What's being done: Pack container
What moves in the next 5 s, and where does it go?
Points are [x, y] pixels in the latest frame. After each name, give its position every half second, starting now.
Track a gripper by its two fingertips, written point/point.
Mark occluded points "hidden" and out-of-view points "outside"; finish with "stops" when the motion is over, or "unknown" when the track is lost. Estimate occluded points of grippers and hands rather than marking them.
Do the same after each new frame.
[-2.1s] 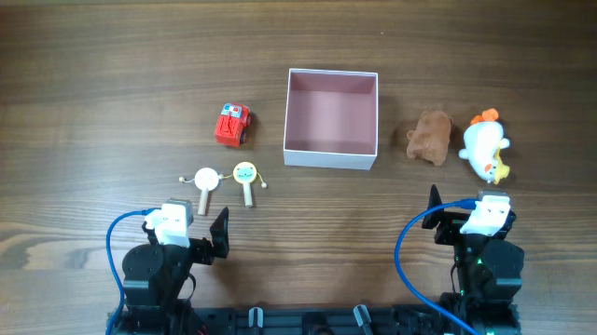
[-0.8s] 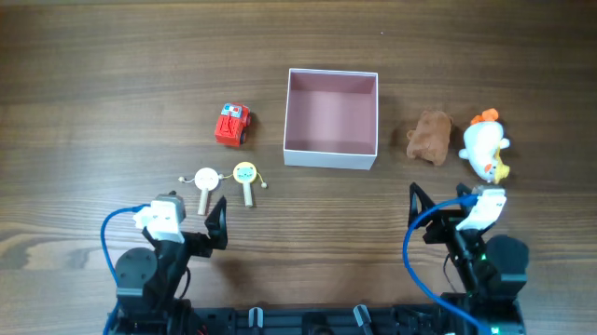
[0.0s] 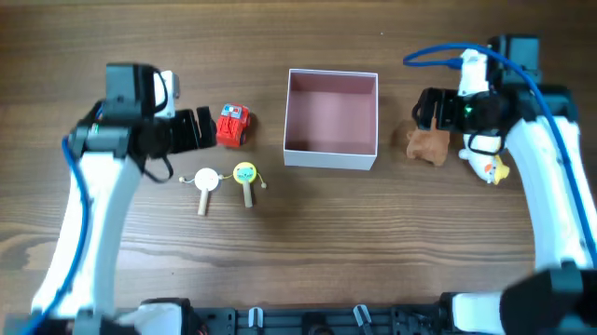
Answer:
brown plush animal: [430, 138] [430, 138] [425, 107] [358, 96] [321, 97] [314, 103] [309, 108] stops
white plush duck: [485, 147] [485, 147] [485, 147] [485, 147] [485, 147] [485, 147] [485, 147] [485, 147] [472, 148] [377, 99] [345, 106]
robot's right gripper: [415, 113]/[461, 118] [413, 138]/[447, 146] [419, 125]/[431, 128] [338, 93]/[352, 92] [302, 109]/[318, 110] [299, 100]/[334, 96] [449, 79]/[497, 96] [472, 132]/[509, 151] [470, 136]/[472, 137] [372, 93]/[375, 94] [340, 101]/[347, 101]

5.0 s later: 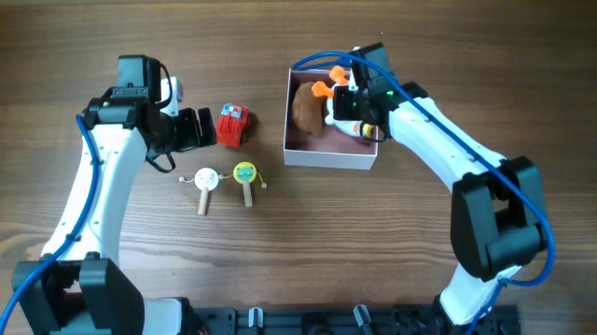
red toy truck: [233, 125] [233, 125] [233, 125] [233, 125] [233, 125] [232, 125] [229, 124] [226, 123] hidden [348, 128] [349, 137]
robot's left gripper: [171, 145]/[214, 135] [171, 145]/[214, 135] [182, 138]/[223, 124] [195, 102]/[239, 100] [212, 128]/[250, 131] [216, 136]/[248, 141] [219, 137]/[240, 141] [225, 108]/[248, 115] [314, 106]/[328, 127] [339, 114]/[342, 137] [333, 102]/[345, 144]
robot's right gripper: [340, 101]/[347, 101] [351, 65]/[395, 60] [428, 110]/[478, 120] [414, 127]/[460, 139] [414, 130]/[460, 142] [414, 128]/[460, 140] [414, 130]/[460, 142] [414, 130]/[460, 142] [462, 125]/[500, 153] stops

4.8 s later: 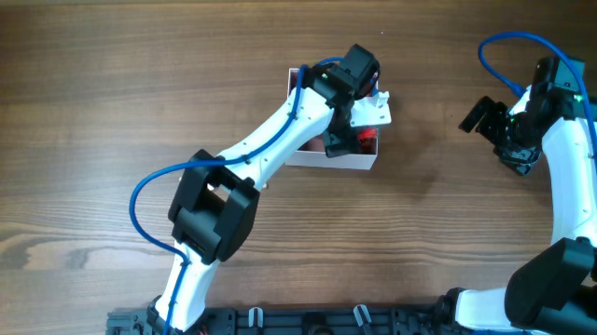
red toy truck: [353, 136] [344, 138] [337, 140] stops
robot's left gripper: [339, 109]/[346, 148] [307, 98]/[328, 141] [219, 133]/[260, 141] [189, 185]/[232, 177] [186, 203]/[226, 195] [197, 205]/[215, 202] [199, 205]/[209, 204] [189, 205]/[231, 200] [203, 206]/[230, 203] [194, 208]/[220, 204] [200, 209]/[215, 206]

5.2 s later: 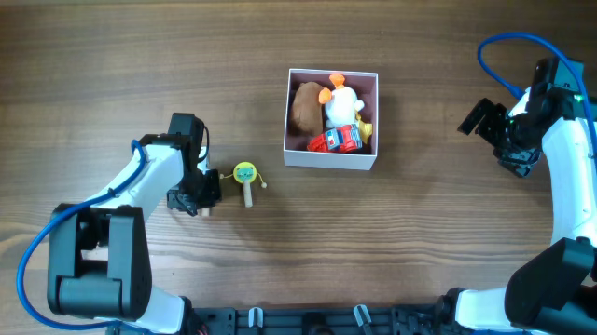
white rattle drum: [205, 188] [203, 188] [243, 116] hidden hidden [312, 141] stops
yellow rattle drum: [245, 180] [245, 180] [245, 180] [245, 180] [245, 180] [245, 180] [245, 180] [250, 161] [258, 129] [294, 107] [308, 116]
robot's left gripper: [204, 207]/[211, 206] [202, 207]/[204, 207] [232, 152]/[234, 153] [307, 118]/[308, 119] [301, 128]/[314, 140] [256, 159]/[272, 165] [235, 191]/[254, 189] [241, 193]/[250, 192] [249, 164]/[251, 165] [293, 111]/[295, 111] [302, 128]/[304, 129]

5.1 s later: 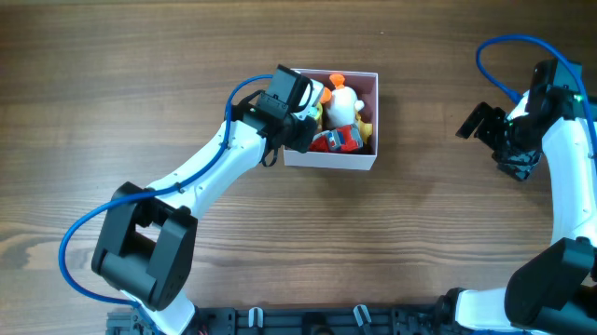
yellow rattle drum: [309, 119] [311, 127] [312, 134] stops
robot's left gripper: [300, 126]/[308, 130] [279, 102]/[307, 113] [124, 123]/[180, 106] [109, 129]/[165, 108] [109, 129]/[165, 108] [109, 129]/[165, 108] [109, 129]/[165, 108] [109, 129]/[165, 108] [109, 129]/[165, 108] [109, 129]/[165, 108] [103, 119]/[162, 107]
robot's right gripper: [460, 134]/[498, 164] [458, 133]/[497, 162] [455, 85]/[504, 83] [466, 109]/[520, 101] [458, 114]/[506, 115] [452, 127]/[514, 107] [417, 196]/[470, 168] [405, 211]/[452, 187] [401, 214]/[446, 191] stops

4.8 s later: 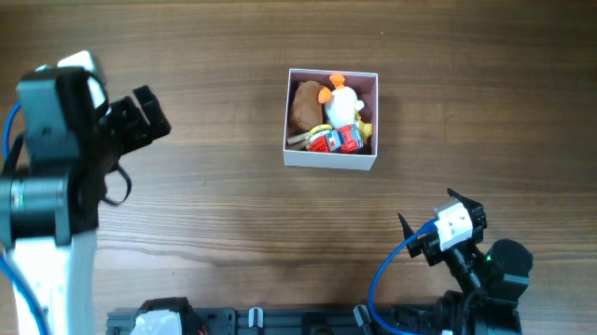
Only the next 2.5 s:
robot's left gripper: [99, 123]/[156, 101] [143, 163]/[197, 166] [174, 186]/[222, 196] [185, 197]/[231, 208] stops

